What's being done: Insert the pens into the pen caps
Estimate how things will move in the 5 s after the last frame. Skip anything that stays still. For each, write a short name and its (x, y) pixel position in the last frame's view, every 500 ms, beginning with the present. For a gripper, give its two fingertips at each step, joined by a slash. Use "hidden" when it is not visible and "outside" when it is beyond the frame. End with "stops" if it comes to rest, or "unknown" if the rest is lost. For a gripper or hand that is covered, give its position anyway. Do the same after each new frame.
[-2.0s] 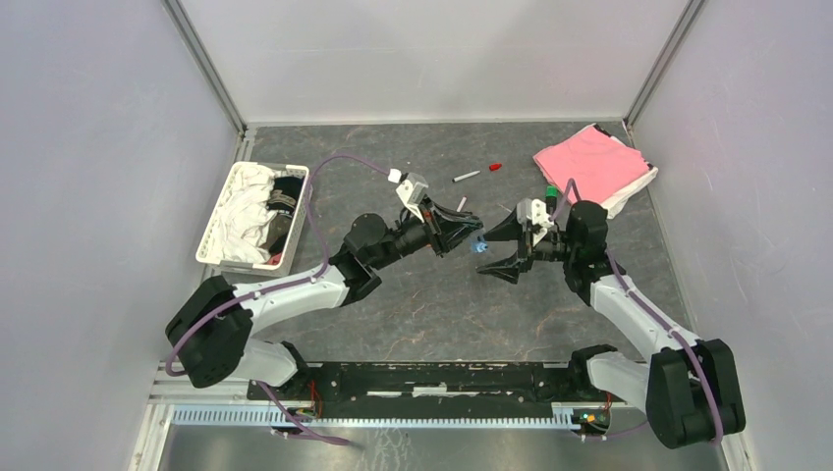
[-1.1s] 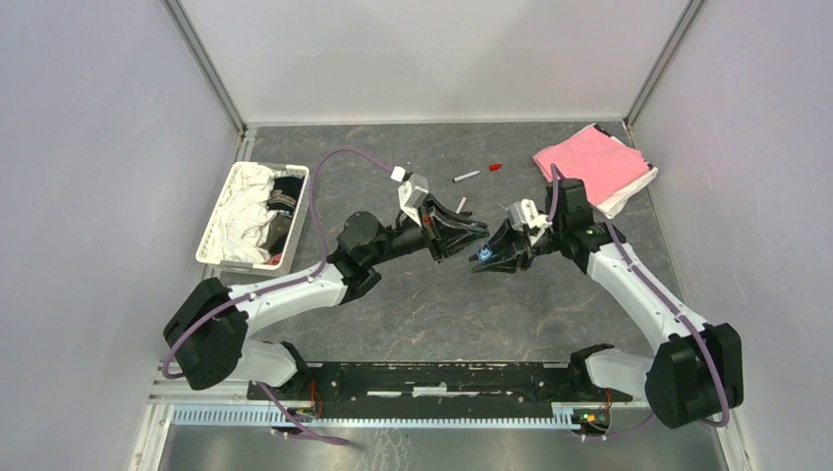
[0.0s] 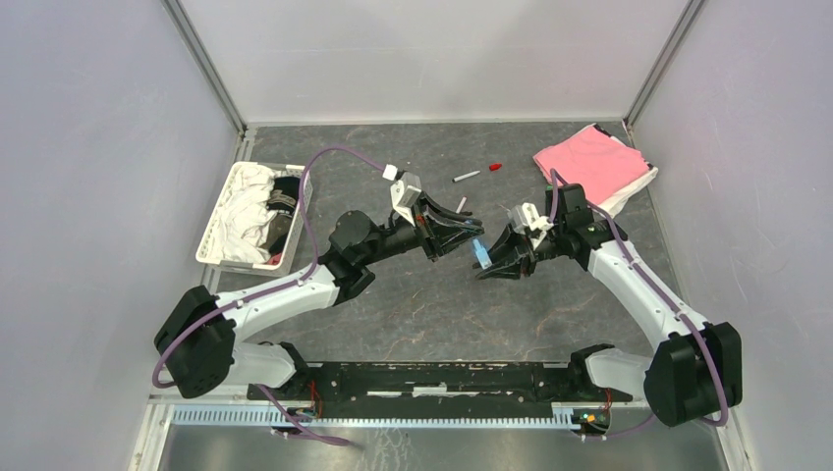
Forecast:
light blue pen: (480, 251) (480, 252) (480, 252) (483, 252) (487, 254) (487, 255) (485, 254) (480, 250) (476, 249) (469, 249) (463, 245)
robot's left gripper: (482, 224)/(483, 226) (483, 227)/(484, 229) (484, 233)/(484, 236) (488, 237)/(488, 239) (492, 240)/(493, 243) (494, 246)/(495, 248) (482, 240)/(485, 245) (479, 246)/(482, 254) (482, 246)/(484, 252) (481, 251)/(481, 252) (469, 246)/(469, 246)
robot's right gripper: (476, 274)/(474, 266) (475, 272)/(474, 268) (475, 272)/(474, 268) (478, 268)/(476, 264) (481, 269)/(480, 265) (486, 271)/(486, 267) (483, 269)/(482, 265) (479, 271)/(478, 267) (478, 269)/(476, 265) (480, 273)/(475, 258) (484, 265)/(482, 235)

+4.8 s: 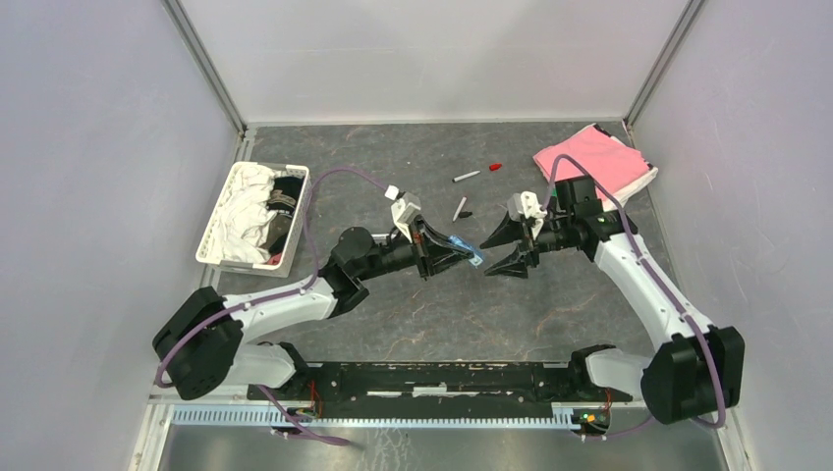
light blue pen: (466, 250) (460, 240) (453, 231) (450, 229) (449, 234) (452, 234) (459, 233) (465, 235) (481, 231) (529, 218) (541, 215)
robot's left gripper: (472, 250)/(472, 250) (462, 236)/(463, 237) (460, 228)/(460, 229) (460, 230)/(461, 230) (443, 217)/(448, 231) (443, 223)/(443, 223) (451, 224)/(451, 224) (458, 223)/(459, 224) (414, 203)/(429, 214) (404, 227)/(423, 236) (402, 231)/(421, 240)
robot's right gripper: (484, 271)/(480, 247) (477, 249)/(476, 223) (468, 241)/(467, 227) (463, 236)/(463, 234) (463, 240)/(463, 240) (463, 239)/(463, 239) (467, 238)/(467, 238) (473, 241)/(473, 241) (493, 231)/(493, 231) (540, 223)/(540, 223) (547, 223)/(550, 222)

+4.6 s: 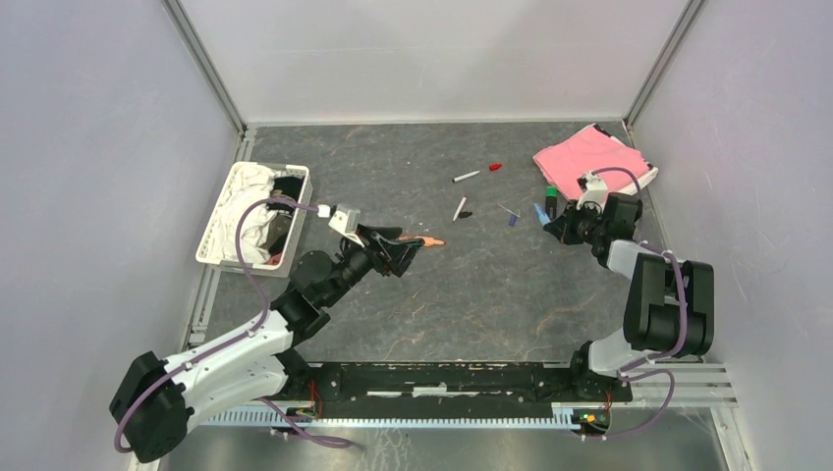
orange pen: (422, 241) (422, 241) (422, 241) (422, 241) (422, 241) (422, 241) (422, 241) (424, 243) (441, 257) (458, 272) (462, 275)
robot's left gripper: (402, 228)/(421, 238) (402, 232)/(422, 241) (408, 223)/(430, 232) (409, 230)/(432, 236) (417, 226)/(435, 232) (413, 226)/(425, 243) (422, 232)/(429, 247) (417, 238)/(421, 246) (429, 247)/(432, 252) (454, 277)/(458, 281) (473, 282)/(476, 286)
robot's right gripper: (548, 226)/(548, 226) (544, 219)/(552, 219) (567, 207)/(579, 204) (551, 206)/(562, 194) (538, 235)/(545, 222) (536, 238)/(544, 224) (536, 239)/(544, 225) (536, 239)/(544, 225) (534, 242)/(541, 227) (511, 275)/(511, 255) (513, 245)/(513, 222)

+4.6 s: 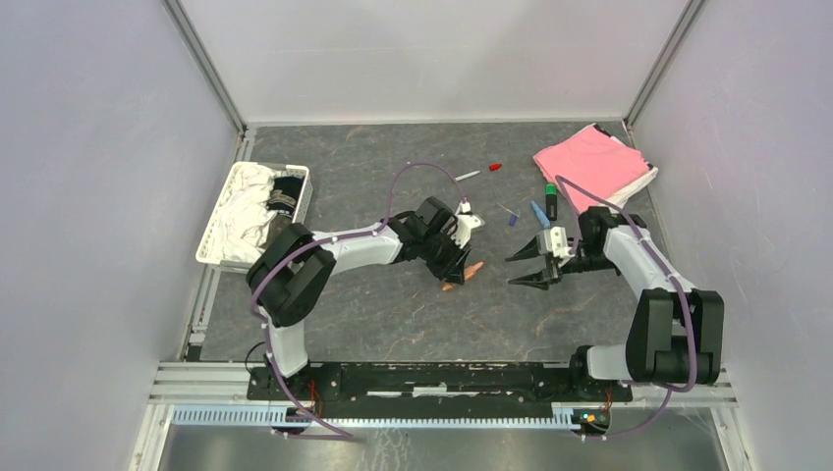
robot's left gripper: (459, 278)/(462, 282) (476, 281)/(479, 284) (485, 281)/(488, 284) (492, 282)/(494, 285) (487, 286)/(490, 289) (472, 273)/(480, 284) (460, 263)/(470, 281) (473, 248)/(472, 264) (483, 256)/(479, 254) (488, 258)/(483, 255) (489, 261)/(486, 259)
robot's right gripper: (508, 279)/(506, 259) (512, 248)/(510, 224) (509, 288)/(504, 262) (501, 290)/(493, 267) (499, 278)/(496, 272) (499, 266)/(498, 264) (495, 234)/(495, 232) (491, 228)/(491, 226) (489, 229)/(489, 227) (488, 229)/(488, 227) (489, 222)/(489, 220)

